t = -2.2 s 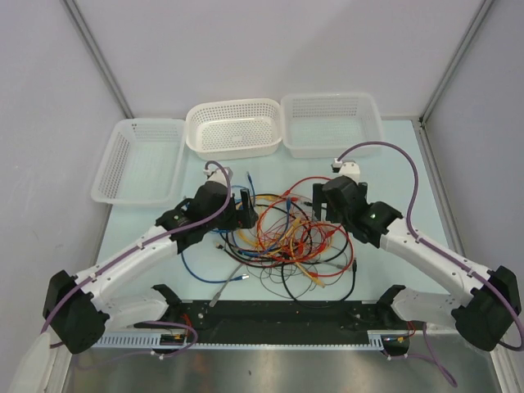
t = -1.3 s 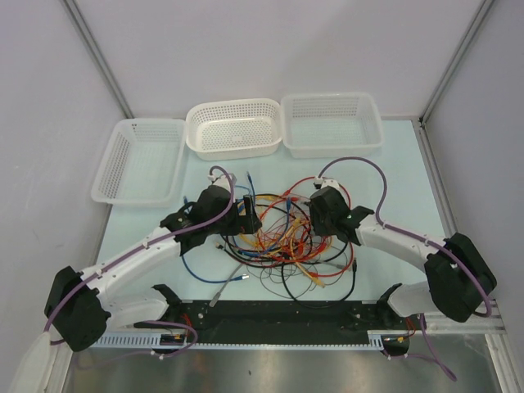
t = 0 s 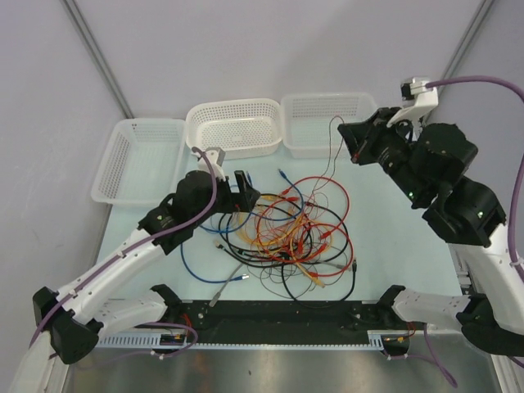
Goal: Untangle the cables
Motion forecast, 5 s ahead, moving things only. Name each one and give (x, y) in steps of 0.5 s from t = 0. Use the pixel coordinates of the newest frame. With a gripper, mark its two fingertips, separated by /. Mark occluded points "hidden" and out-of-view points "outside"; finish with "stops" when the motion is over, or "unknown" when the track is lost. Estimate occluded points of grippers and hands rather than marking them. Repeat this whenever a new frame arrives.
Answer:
thin red wire: (316, 187) (334, 170) (344, 133) (350, 85) (352, 73) (337, 81) (328, 122) (318, 131) stops
robot's left gripper: (232, 193)/(259, 193) (238, 183)/(264, 185) (252, 181)/(275, 187) (237, 196)/(262, 199) (226, 211)/(252, 214) (227, 214)/(253, 217) (229, 215)/(255, 218) (232, 215)/(257, 217) (231, 218)/(256, 219) (231, 219)/(256, 221) (232, 222)/(256, 223)
robot's right gripper: (342, 125)/(342, 125) (382, 88)/(382, 88) (353, 84)/(353, 84) (395, 12)/(395, 12) (370, 15)/(370, 15) (360, 38)/(360, 38) (329, 80)/(351, 93) (292, 147)/(317, 154) (298, 217)/(324, 220) (307, 214)/(333, 220) (309, 219)/(309, 219)

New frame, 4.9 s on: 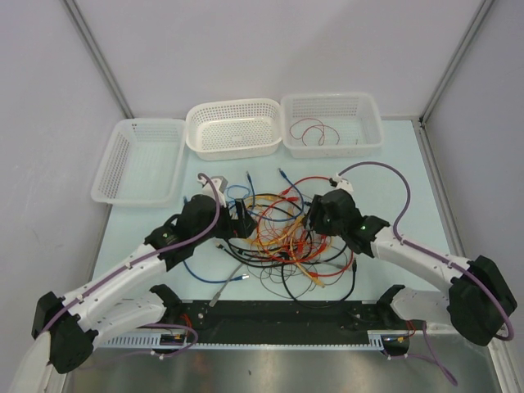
thin red wire: (296, 239) (303, 215) (337, 160) (356, 139) (358, 122) (339, 135) (332, 137) (328, 141) (334, 157) (316, 195) (288, 185)
robot's left gripper: (232, 222)/(256, 223) (230, 220)/(255, 221) (232, 205)/(257, 207) (234, 202)/(259, 205) (242, 196)/(264, 201) (291, 187)/(306, 209) (306, 182)/(323, 202) (331, 190)/(332, 192) (300, 194)/(300, 194) (267, 154)/(267, 154) (269, 118)/(269, 118)
robot's right gripper: (303, 220)/(316, 223) (312, 178)/(312, 178) (353, 116)/(353, 116) (354, 77)/(354, 77) (382, 66)/(382, 66) (352, 79)/(352, 79) (341, 86)/(341, 86) (338, 98)/(338, 98) (367, 121)/(367, 121) (327, 153)/(351, 151) (302, 194)/(328, 189)

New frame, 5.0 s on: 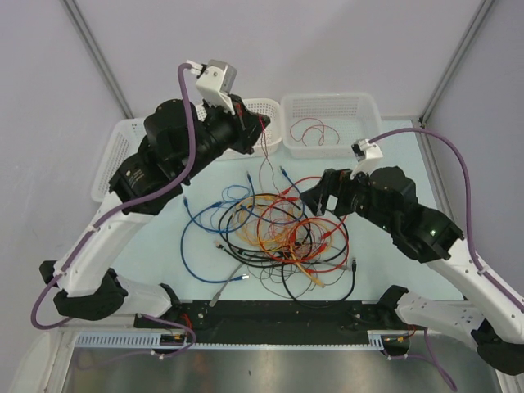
thin red wire: (288, 185) (293, 182) (292, 183) (304, 167) (337, 118) (341, 94) (331, 103) (324, 128) stops
robot's left gripper: (269, 118)/(269, 118) (288, 117)/(288, 117) (295, 123)/(295, 123) (258, 134)/(289, 143) (215, 175)/(244, 175) (223, 209)/(250, 207) (232, 222)/(259, 220) (236, 221)/(263, 219) (231, 217)/(257, 213) (228, 224)/(253, 220) (229, 227)/(255, 223)
robot's right gripper: (302, 194)/(328, 189) (287, 188)/(312, 179) (264, 182)/(288, 173) (284, 171)/(284, 171) (343, 81)/(343, 81) (351, 45)/(351, 45) (336, 52)/(349, 63) (321, 115)/(343, 127) (310, 189)/(336, 196) (315, 225)/(334, 229) (310, 231)/(315, 231)

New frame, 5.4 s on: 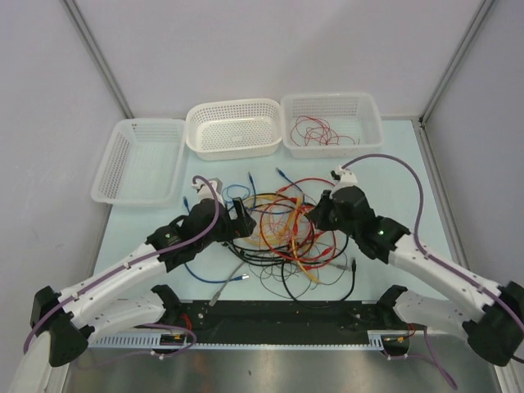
thin red wire: (285, 221) (283, 216) (280, 214) (278, 215) (280, 215) (277, 211) (255, 178) (259, 161) (266, 159) (260, 162) (333, 158)
robot's left gripper: (228, 226)/(253, 221) (223, 203)/(248, 201) (237, 193)/(259, 196) (254, 197)/(271, 201) (253, 200)/(272, 208) (270, 210)/(270, 210) (237, 147)/(237, 147) (247, 136)/(247, 136) (255, 139)/(255, 139) (249, 140)/(249, 140) (222, 167)/(251, 165)
robot's right gripper: (309, 214)/(309, 214) (295, 199)/(295, 199) (292, 205)/(292, 205) (287, 208)/(287, 208) (292, 205)/(292, 205) (289, 208)/(292, 206) (306, 200)/(329, 190) (268, 211)/(290, 198) (243, 204)/(261, 193) (247, 194)/(247, 194) (320, 139)/(320, 139)

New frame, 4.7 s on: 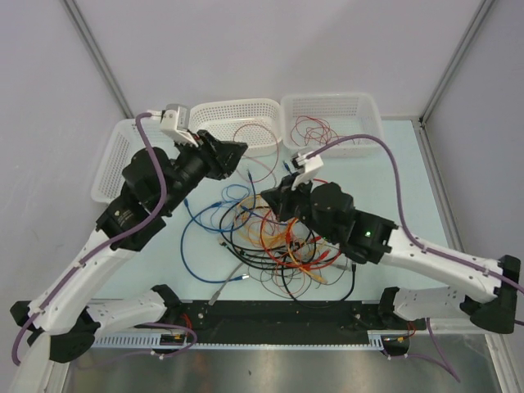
thin red wire: (257, 164) (359, 154) (339, 125) (347, 113) (338, 125) (331, 130) stops
thick red cable: (302, 223) (302, 223) (302, 223) (302, 223) (302, 223) (302, 223) (302, 223) (302, 223) (301, 222) (291, 224) (286, 226)
blue network cable: (246, 198) (246, 198) (246, 198) (246, 198) (246, 198) (246, 198) (246, 198) (246, 198) (246, 198) (237, 205) (229, 208)
yellow network cable: (283, 237) (283, 237) (283, 237) (283, 237) (283, 237) (283, 237) (283, 237) (283, 237) (283, 237) (274, 243) (269, 247)
robot's left gripper: (236, 142)/(246, 143) (219, 179)/(247, 176) (217, 211)/(242, 208) (223, 225)/(248, 221) (231, 229)/(256, 225) (232, 223)/(255, 218) (235, 233)/(257, 229) (234, 237)/(256, 232) (232, 237)/(254, 232) (223, 209)/(246, 204) (252, 189)/(272, 190)
robot's right gripper: (263, 191)/(263, 191) (341, 112)/(341, 112) (356, 72)/(356, 72) (348, 54)/(348, 54) (326, 76)/(349, 86) (319, 132)/(343, 142) (330, 191)/(350, 199) (338, 202)/(348, 207) (338, 210)/(338, 210) (313, 203)/(313, 203) (303, 213)/(303, 213)

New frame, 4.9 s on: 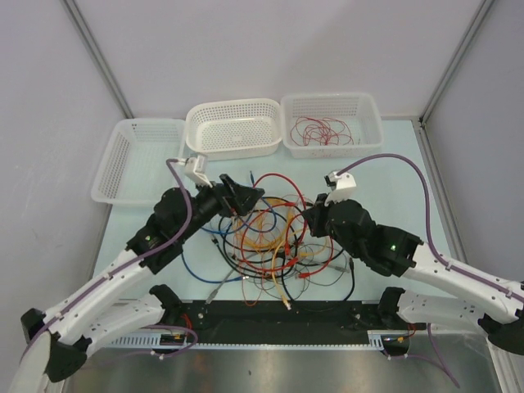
thick red cable: (287, 225) (284, 221) (280, 207) (277, 193) (276, 187) (277, 206) (279, 196) stops
blue network cable: (231, 208) (224, 207) (217, 206) (211, 204) stops
yellow network cable: (269, 246) (269, 241) (269, 228) (269, 215) (270, 213) (269, 218) stops
black cable: (282, 247) (281, 245) (280, 240) (279, 235) stops
robot's left gripper: (242, 189)/(263, 190) (285, 198)/(302, 200) (299, 179)/(299, 179) (274, 129)/(274, 129) (291, 137)/(291, 137) (298, 163)/(298, 163) (302, 154)/(302, 154) (287, 123)/(287, 123) (288, 136)/(288, 136) (285, 142)/(285, 142) (288, 147)/(288, 147)
robot's right gripper: (305, 212)/(305, 212) (300, 215)/(300, 215) (296, 210)/(325, 204) (323, 195)/(352, 194) (319, 205)/(347, 203) (320, 209)/(348, 208) (322, 208)/(349, 207) (329, 209)/(355, 209) (320, 210)/(335, 208) (308, 192)/(322, 191) (296, 192)/(308, 192)

